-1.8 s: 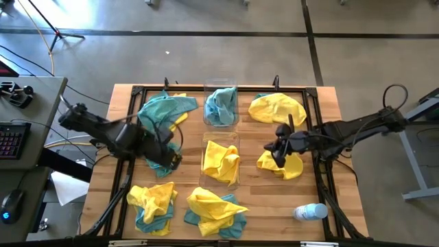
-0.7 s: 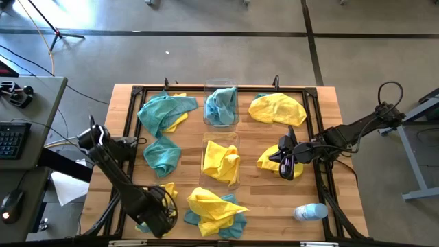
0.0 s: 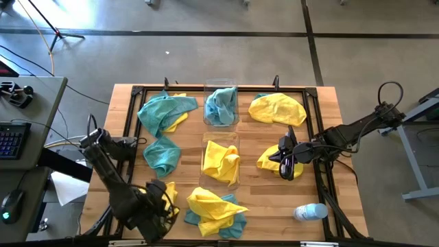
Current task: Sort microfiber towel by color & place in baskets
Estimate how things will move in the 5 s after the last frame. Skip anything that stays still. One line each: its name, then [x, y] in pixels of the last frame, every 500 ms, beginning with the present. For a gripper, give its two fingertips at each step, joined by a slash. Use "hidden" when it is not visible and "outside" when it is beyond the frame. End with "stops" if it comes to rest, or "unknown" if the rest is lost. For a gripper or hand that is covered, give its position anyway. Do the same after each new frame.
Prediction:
yellow microfiber towel: [157, 199] [178, 177] [207, 151] [220, 147] [220, 151] [220, 156] stops
robot's left gripper: [162, 204]/[162, 204] [188, 166]/[188, 166] [211, 130]/[211, 130] [214, 141]/[214, 141] [219, 148]/[219, 148] [219, 154]/[219, 154] [218, 152]/[219, 155] [218, 148]/[219, 152] [213, 150]/[214, 154] [195, 147]/[197, 151] [185, 152]/[186, 156]
robot's right gripper: [269, 159]/[269, 159] [269, 157]/[269, 156] [268, 151]/[268, 150] [267, 149]/[267, 148] [266, 149]/[266, 149] [266, 149]/[266, 149] [266, 149]/[266, 149] [266, 149]/[266, 149] [267, 149]/[267, 149] [266, 149]/[267, 149] [260, 131]/[260, 130]

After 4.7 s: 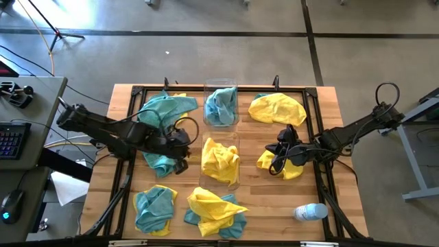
yellow microfiber towel: [277, 109] [277, 109] [277, 109] [278, 109] [277, 109] [276, 108] [272, 84] [242, 119] [218, 148] [219, 152] [219, 155]
robot's left gripper: [189, 149]/[191, 153] [182, 151]/[183, 155] [178, 149]/[179, 153] [170, 142]/[171, 146] [168, 140]/[169, 144] [169, 140]/[169, 144] [170, 140]/[170, 143] stops
robot's right gripper: [265, 147]/[266, 147] [260, 120]/[261, 120] [264, 114]/[269, 113] [259, 119]/[266, 118] [266, 121]/[266, 120] [275, 104]/[275, 104] [275, 88]/[275, 88] [251, 116]/[251, 116] [222, 148]/[222, 148] [226, 139]/[226, 139] [223, 149]/[223, 149]

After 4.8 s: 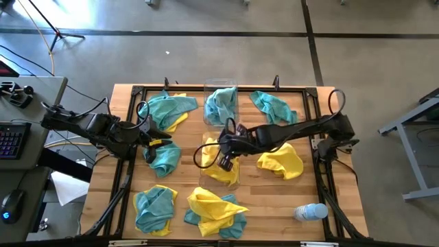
teal microfiber towel: [158, 114] [158, 114] [158, 114] [158, 114] [158, 114] [158, 114] [158, 114] [158, 114] [158, 114] [158, 114] [163, 103]
robot's left gripper: [172, 138]/[172, 142] [172, 138]/[172, 141] [172, 137]/[172, 141] [172, 137]/[172, 141] [172, 137]/[173, 141] [175, 139]/[176, 143] [178, 139]/[179, 142] [168, 121]/[171, 123] [153, 102]/[157, 104] [154, 108]/[160, 111] [155, 109]/[155, 109]
robot's right gripper: [222, 147]/[222, 147] [223, 146]/[223, 146] [223, 154]/[223, 154] [223, 152]/[224, 151] [220, 154]/[225, 150] [238, 145]/[239, 144] [260, 153]/[261, 153] [267, 151]/[268, 151] [267, 141]/[268, 140] stops

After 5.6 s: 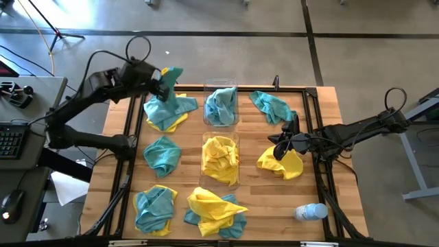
teal microfiber towel: [169, 89] [201, 82] [220, 93] [225, 104] [223, 108] stops
robot's left gripper: [162, 82]/[162, 82] [198, 70]/[198, 70] [217, 83]/[217, 83] [233, 103]/[233, 103] [219, 101]/[219, 101] [219, 109]/[219, 109] [220, 110]/[221, 112] [220, 105]/[222, 110] [222, 95]/[224, 100] [213, 99]/[216, 104] [184, 119]/[188, 124]

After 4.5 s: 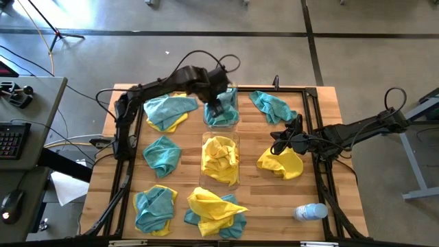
teal microfiber towel: [162, 156] [162, 156] [162, 156] [163, 156] [167, 156] [181, 132] [203, 102] [216, 100] [220, 104] stops
robot's left gripper: [213, 99]/[216, 104] [184, 119]/[188, 124] [163, 142]/[168, 145] [163, 154]/[168, 155] [168, 157]/[169, 157] [183, 131]/[183, 131] [200, 96]/[200, 96] [220, 95]/[220, 95] [223, 107]/[223, 108] stops

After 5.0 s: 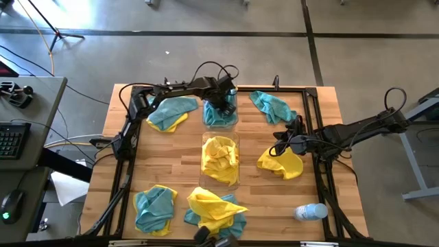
yellow microfiber towel: [281, 161] [281, 161] [281, 161] [281, 161] [281, 161] [281, 161] [280, 162] [269, 156] [243, 145] [222, 150] [212, 161]
robot's left gripper: [221, 108]/[225, 110] [219, 96]/[223, 98] [217, 114]/[220, 118] [223, 146]/[223, 146] [205, 153]/[205, 153] [184, 149]/[184, 149] stops
robot's right gripper: [273, 134]/[273, 134] [273, 135]/[274, 135] [273, 137]/[273, 137] [273, 146]/[273, 146] [286, 145]/[286, 145] [287, 150]/[292, 149] [279, 156]/[285, 155] [271, 152]/[271, 152] [256, 132]/[256, 132] [228, 147]/[228, 147] [214, 161]/[214, 161]

